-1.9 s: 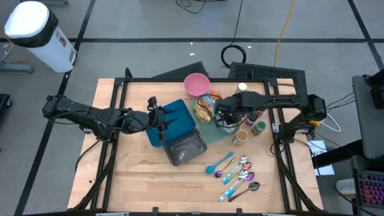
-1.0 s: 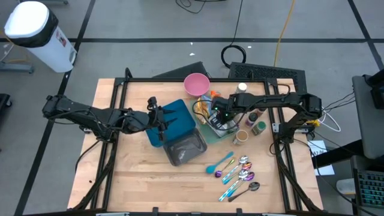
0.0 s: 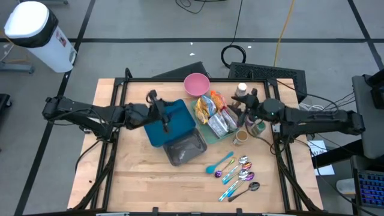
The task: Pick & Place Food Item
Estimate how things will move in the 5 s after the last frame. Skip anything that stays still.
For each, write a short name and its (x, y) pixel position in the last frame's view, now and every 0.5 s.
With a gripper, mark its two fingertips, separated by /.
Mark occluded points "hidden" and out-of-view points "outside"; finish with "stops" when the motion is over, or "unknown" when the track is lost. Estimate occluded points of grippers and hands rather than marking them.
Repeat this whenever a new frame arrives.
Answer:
white-capped bottle: (240, 91) (240, 91) (240, 91) (240, 91) (238, 90) (235, 89) (233, 88) (223, 113) (216, 133) (216, 137) (214, 138)
robot's left gripper: (178, 101)/(181, 108) (172, 89)/(178, 99) (174, 90)/(181, 100) (175, 89)/(181, 100) (175, 89)/(181, 100) (175, 89)/(181, 100) (182, 90)/(187, 101) (203, 114)/(204, 126) (212, 129)/(211, 141) (213, 132)/(212, 145) (213, 134)/(212, 146)
robot's right gripper: (227, 104)/(231, 97) (240, 87)/(248, 82) (236, 87)/(244, 84) (237, 84)/(243, 81) (237, 87)/(244, 84) (238, 87)/(244, 84) (232, 87)/(237, 82) (220, 121)/(221, 113) (217, 136)/(217, 127) (219, 143)/(218, 133) (217, 142)/(215, 132)

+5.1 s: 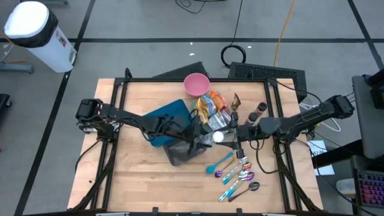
white-capped bottle: (214, 138) (211, 132) (210, 126) (211, 126) (213, 128) (209, 132) (205, 135) (205, 135) (205, 135) (205, 135) (196, 125)
robot's left gripper: (213, 136)/(212, 145) (213, 132)/(211, 141) (211, 126)/(209, 135) (211, 124)/(210, 133) (202, 117)/(203, 132) (207, 119)/(207, 130) (208, 122)/(207, 138) (209, 127)/(208, 141) (209, 128)/(208, 139) (208, 129)/(208, 138) (194, 110)/(196, 119)
robot's right gripper: (216, 142)/(215, 132) (224, 134)/(227, 116) (210, 135)/(212, 118) (205, 130)/(206, 121) (210, 133)/(211, 126) (206, 138)/(206, 130) (203, 140)/(203, 133) (203, 140)/(203, 132) (203, 140)/(204, 132) (204, 140)/(204, 133) (210, 142)/(211, 127)

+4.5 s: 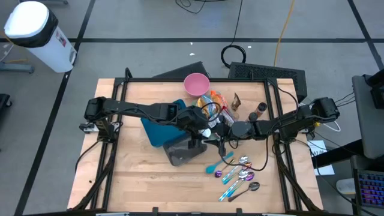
white-capped bottle: (205, 135) (196, 125) (187, 116) (179, 108) stops
robot's left gripper: (208, 129)/(208, 138) (194, 110)/(196, 119) (178, 100)/(183, 106) (180, 101)/(184, 108) (179, 99)/(183, 106) (181, 100)/(185, 106) (179, 97)/(185, 106) (172, 92)/(178, 100) (174, 98)/(179, 106) (178, 98)/(183, 107) (178, 95)/(183, 106)
robot's right gripper: (204, 140)/(204, 133) (210, 142)/(211, 127) (214, 142)/(214, 127) (214, 142)/(214, 127) (214, 142)/(214, 127) (214, 142)/(214, 127) (214, 142)/(214, 127) (216, 137)/(219, 123) (225, 130)/(231, 117) (221, 121)/(228, 109) (223, 99)/(231, 89)

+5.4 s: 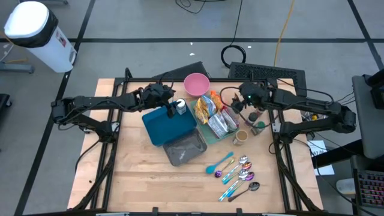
brown snack pouch: (236, 103) (236, 103) (236, 103) (225, 106) (214, 110) (206, 112) (203, 113) (199, 114) (184, 113) (171, 111) (170, 109)
robot's left gripper: (176, 91)/(182, 101) (176, 91)/(181, 100) (176, 91)/(182, 100) (180, 82)/(187, 91) (189, 87)/(193, 97) (203, 100)/(205, 112) (206, 104)/(206, 113) (205, 113)/(205, 114) (182, 105)/(182, 105) (169, 108)/(169, 108) (169, 104)/(169, 104)
robot's right gripper: (233, 99)/(243, 91) (235, 103)/(243, 99) (239, 98)/(239, 98) (232, 92)/(232, 92) (216, 107)/(216, 107) (210, 113)/(210, 113) (210, 114)/(210, 114) (211, 114)/(211, 113) (216, 113)/(217, 109) stops

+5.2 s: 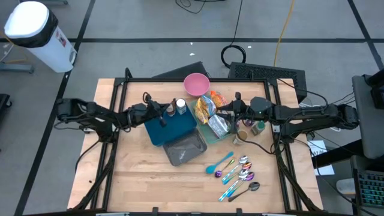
robot's left gripper: (171, 104)/(171, 105) (172, 106)/(172, 106) (170, 103)/(172, 106) (169, 101)/(174, 108) (167, 97)/(173, 105) (166, 98)/(170, 107) (172, 113)/(170, 123) (171, 112)/(170, 124) (167, 97)/(167, 108) (167, 91)/(168, 102) (167, 92)/(168, 102)
robot's right gripper: (216, 113)/(217, 108) (216, 113)/(217, 109) (217, 112)/(218, 107) (217, 112)/(218, 107) (218, 113)/(219, 108) (232, 113)/(235, 107) (234, 121)/(235, 114) (230, 127)/(229, 120) (231, 104)/(236, 97) (256, 104)/(266, 99) (259, 106)/(269, 103)

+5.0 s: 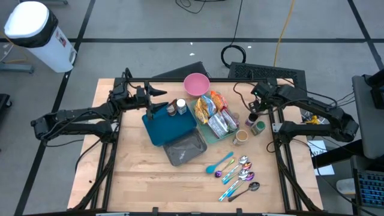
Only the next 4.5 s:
black-capped orange spice bottle: (260, 110) (258, 108) (252, 101) (228, 104) (213, 119) (209, 122) (207, 119) (206, 115) stops
robot's left gripper: (167, 92)/(168, 102) (167, 92)/(168, 102) (166, 90)/(168, 99) (176, 99)/(176, 109) (206, 113)/(205, 124) (209, 126)/(208, 137) (212, 127)/(211, 135) (209, 114)/(208, 121) stops
robot's right gripper: (259, 106)/(269, 103) (257, 110)/(265, 108) (256, 96)/(262, 93) (225, 106)/(228, 99) (213, 125)/(213, 117) (211, 131)/(212, 122) (213, 131)/(214, 120) (216, 120)/(219, 110) (202, 122)/(204, 110) (199, 120)/(200, 112)

